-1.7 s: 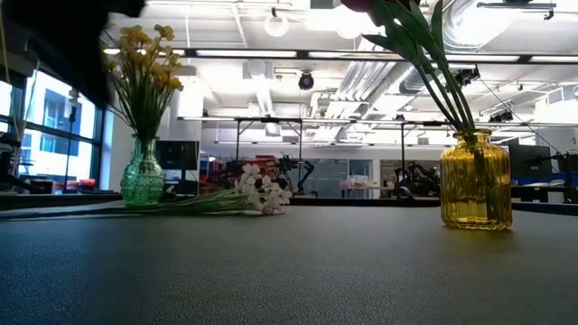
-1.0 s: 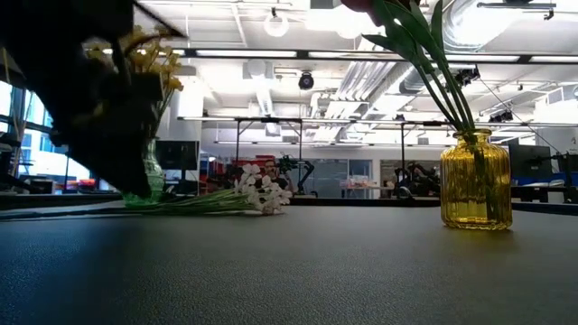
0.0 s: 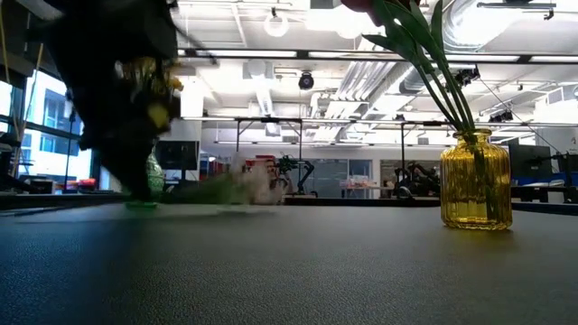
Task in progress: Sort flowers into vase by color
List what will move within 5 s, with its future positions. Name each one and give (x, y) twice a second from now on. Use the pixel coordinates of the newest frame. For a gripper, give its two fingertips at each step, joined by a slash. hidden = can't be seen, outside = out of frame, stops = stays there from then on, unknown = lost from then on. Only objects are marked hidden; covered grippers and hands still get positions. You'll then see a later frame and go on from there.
white flower bunch: (211, 188) (213, 89) (215, 11) hidden hidden hidden hidden (281, 4) (253, 8) (204, 13) (163, 18)

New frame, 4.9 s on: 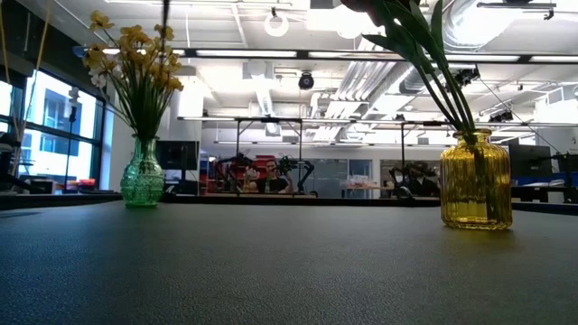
white flower bunch: (165, 16) (156, 23) (147, 29) (137, 36) (146, 36) (144, 40) (166, 34) (193, 30) (180, 38) (167, 46) (161, 54)
black robot gripper: outside outside outside (140, 59)/(143, 54) (150, 48)/(152, 43) (144, 64)/(146, 60) (139, 36)/(142, 32) (129, 18)/(133, 14) (137, 45)/(140, 41) (144, 71)/(147, 67) (148, 93)/(150, 89)

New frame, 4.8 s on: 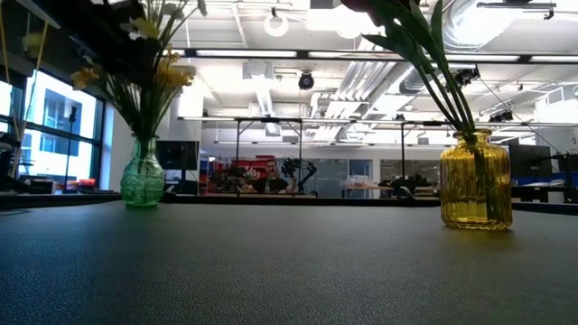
white flower bunch: (160, 51) (162, 60) (164, 69) (164, 76) (160, 71) (156, 75) (153, 85) (157, 85) (160, 85) stops
black robot gripper: (148, 88)/(151, 83) (147, 102)/(150, 98) (146, 117)/(149, 112) (144, 124)/(148, 119) (144, 101)/(148, 97) (143, 101)/(147, 96) (142, 120)/(145, 116) (143, 112)/(147, 107) (144, 90)/(150, 82) (144, 68)/(153, 57) (135, 46)/(144, 36)

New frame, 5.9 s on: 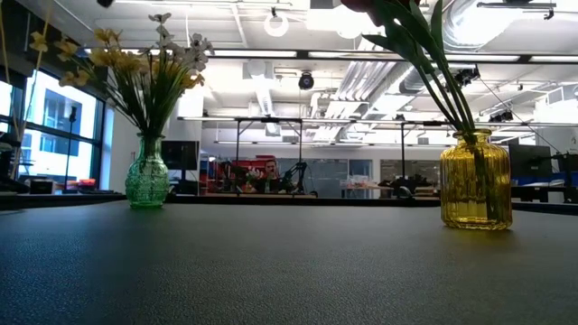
black robot gripper: (106, 7)/(111, 3) (107, 47)/(115, 41) (109, 87)/(119, 79) (119, 121)/(126, 113) (165, 137)/(143, 134) (153, 133)/(135, 131) (143, 132)/(129, 130) (146, 140)/(132, 137) (149, 147)/(134, 143) (152, 151)/(136, 146) (154, 153)/(137, 148)

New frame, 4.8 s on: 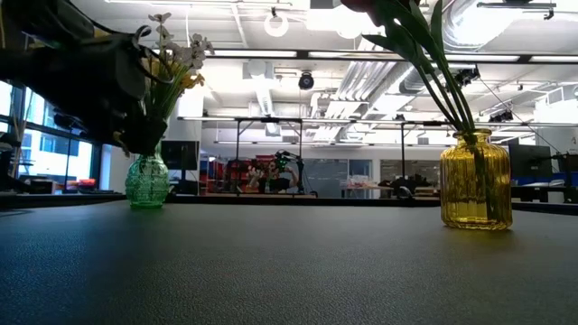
white flower bunch: (164, 85) (164, 85) (164, 85) (163, 84) (161, 81) (160, 80) (160, 80) (160, 80) (160, 80) (169, 72) (184, 37)
green glass vase: (147, 175) (147, 175) (147, 175) (147, 175) (146, 175) (146, 175) (146, 175) (146, 175) (147, 175) (156, 166) (169, 116)
yellow flower bunch: (130, 87) (130, 87) (130, 87) (130, 87) (130, 87) (130, 87) (130, 87) (130, 87) (132, 86) (145, 76) (172, 35)
black robot gripper: (154, 153)/(137, 148) (154, 152)/(136, 148) (158, 153)/(139, 150) (158, 153)/(140, 150) (154, 151)/(139, 147) (152, 149)/(138, 146) (154, 155)/(138, 152) (160, 152)/(141, 150) (161, 151)/(144, 149) (174, 142)/(156, 140) (209, 88)/(173, 83)

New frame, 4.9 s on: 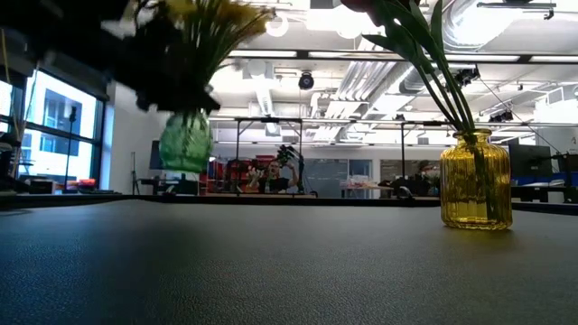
white flower bunch: (204, 42) (101, 18) (113, 27) (116, 30) (126, 24) (148, 12) (167, 8) hidden hidden hidden hidden
green glass vase: (188, 133) (93, 50) (13, 140) (7, 138) (3, 130) hidden hidden hidden hidden hidden hidden
yellow flower bunch: (191, 38) (94, 22) (77, 13) (74, 10) (64, 7) hidden hidden hidden hidden hidden hidden
black robot gripper: (219, 107)/(191, 103) (166, 12)/(99, 4) (81, 87)/(18, 72) (61, 82)/(6, 72) (54, 86)/(1, 79) (31, 55)/(0, 49) (39, 36)/(0, 35) outside outside outside outside

